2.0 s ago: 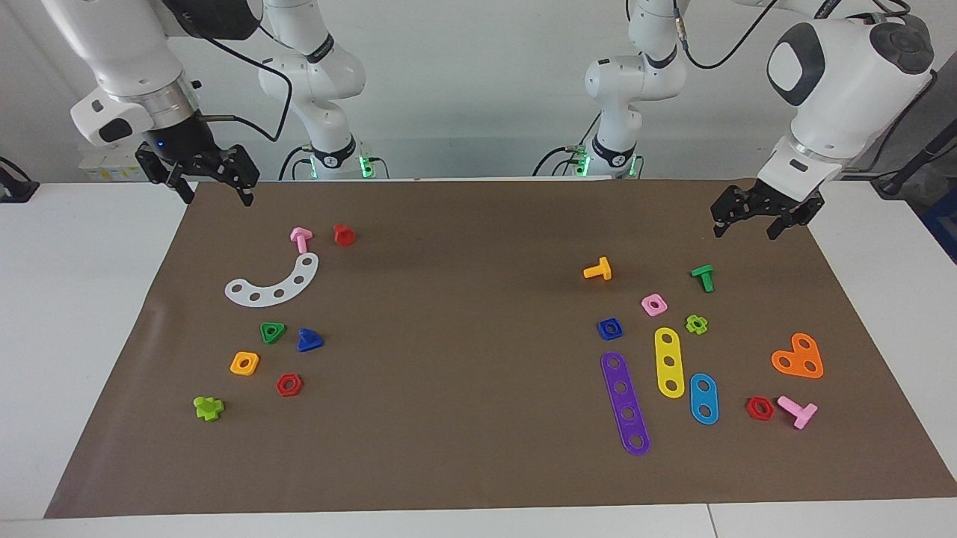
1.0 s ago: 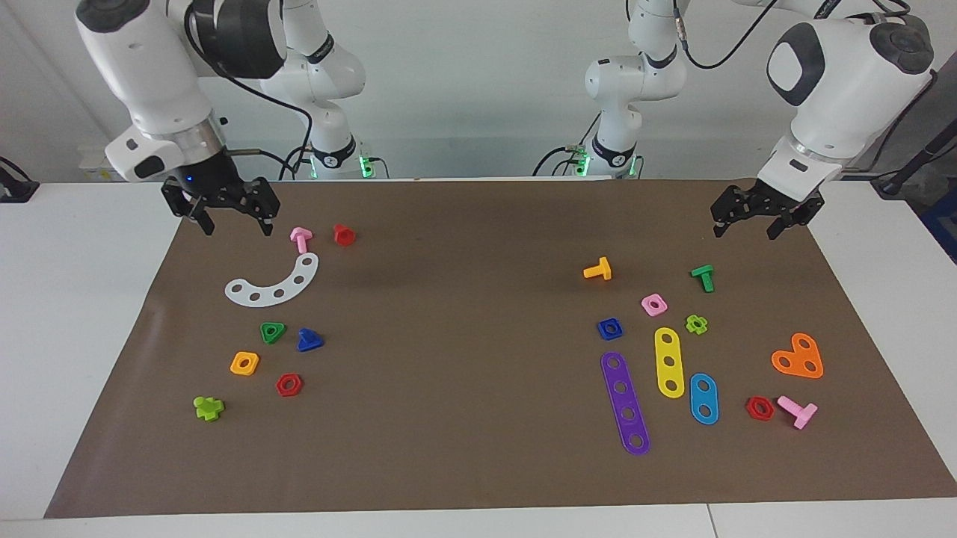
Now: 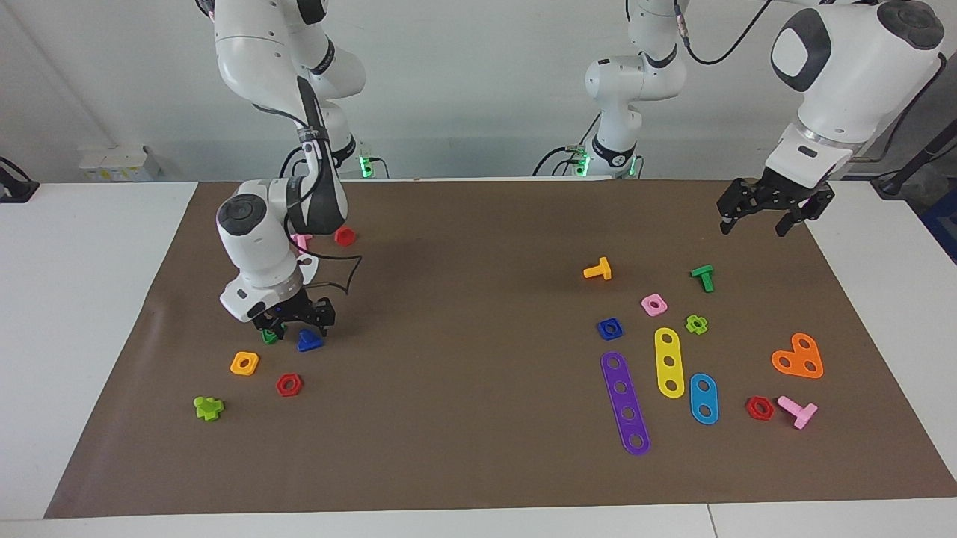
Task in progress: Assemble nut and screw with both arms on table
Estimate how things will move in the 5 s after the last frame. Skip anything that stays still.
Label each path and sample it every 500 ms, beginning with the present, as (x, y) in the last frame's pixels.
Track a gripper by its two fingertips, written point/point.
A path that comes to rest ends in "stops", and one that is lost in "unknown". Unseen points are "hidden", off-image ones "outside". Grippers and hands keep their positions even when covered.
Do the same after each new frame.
blue triangular-head screw: (309, 341) (309, 341) (309, 341) (308, 342) (313, 339) (361, 326) (460, 318) (495, 322) stops
robot's left gripper: (728, 229)/(779, 231) (737, 206)/(790, 208) (733, 206)/(785, 207) (735, 208)/(787, 209) (733, 208)/(785, 210) (735, 209)/(787, 210) (738, 211)/(789, 212) (728, 209)/(777, 210) (723, 210)/(772, 210) (714, 210)/(763, 210) (664, 228)/(710, 223)
robot's right gripper: (282, 336)/(323, 334) (293, 341)/(318, 340) (294, 341)/(319, 339) (302, 341)/(312, 341) (303, 342)/(312, 341) (348, 326)/(358, 326) (476, 316)/(485, 315) (495, 325)/(503, 325) (484, 324)/(502, 325) (435, 309)/(482, 314) (286, 268)/(337, 276)

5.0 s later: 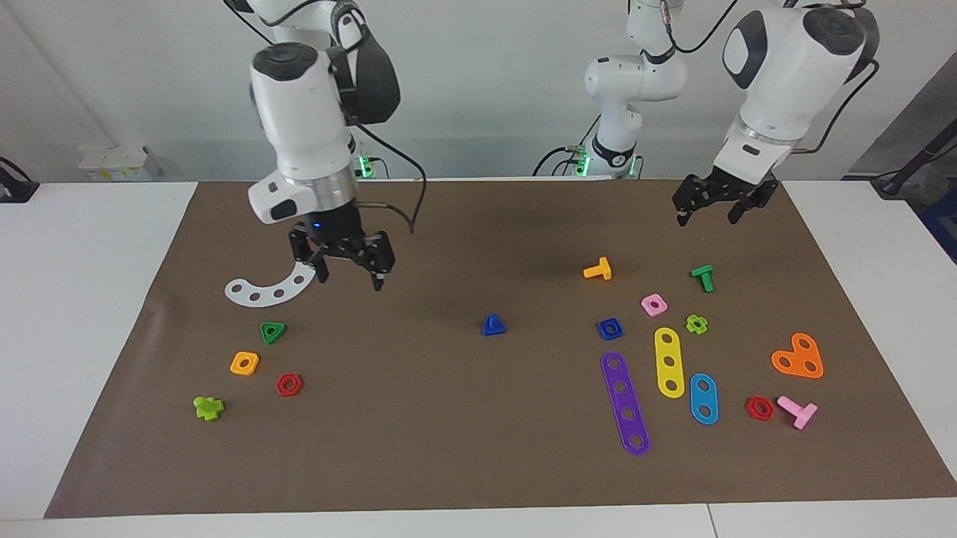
blue square nut: (609, 329) (609, 329) (609, 329) (609, 329) (609, 329) (610, 329) (610, 329) (594, 326) (572, 323) (537, 316) (507, 313)
robot's left gripper: (657, 230)/(703, 226) (601, 284)/(641, 277) (590, 315)/(625, 306) (592, 324)/(623, 315) (594, 327)/(621, 320) (596, 328)/(620, 322) (599, 328)/(618, 323) (601, 329)/(618, 324) (570, 323)/(589, 318) (516, 313)/(536, 308) (491, 312)/(511, 308)
robot's right gripper: (272, 262)/(324, 270) (184, 193)/(239, 200) (188, 192)/(242, 199) stops

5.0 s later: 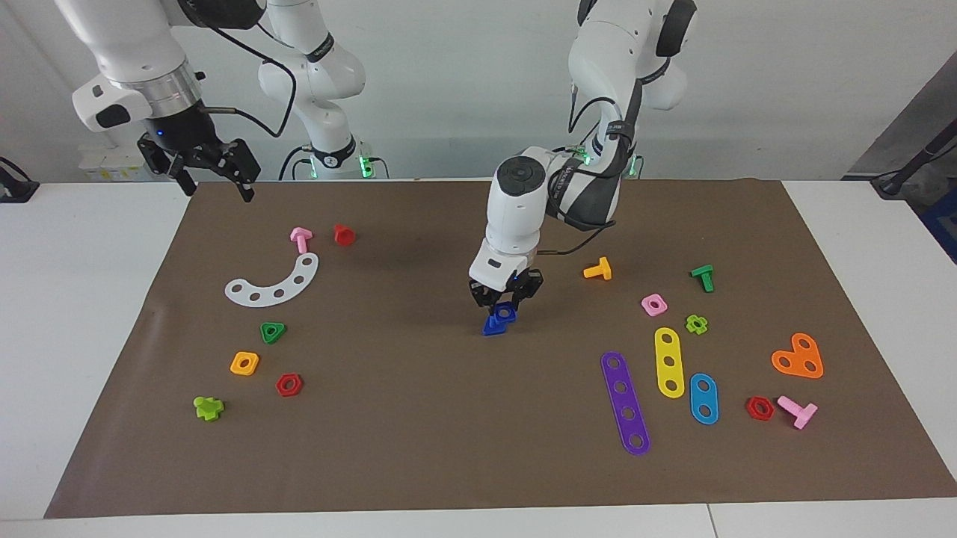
robot's left gripper: (490, 313)/(510, 309) (484, 313)/(505, 309) (485, 314)/(505, 310) (483, 316)/(503, 311) (483, 317)/(502, 313) (482, 318)/(502, 313) (475, 317)/(507, 311) (520, 309)/(554, 300) (635, 257)/(674, 256) (683, 221)/(733, 221) (689, 210)/(741, 211)

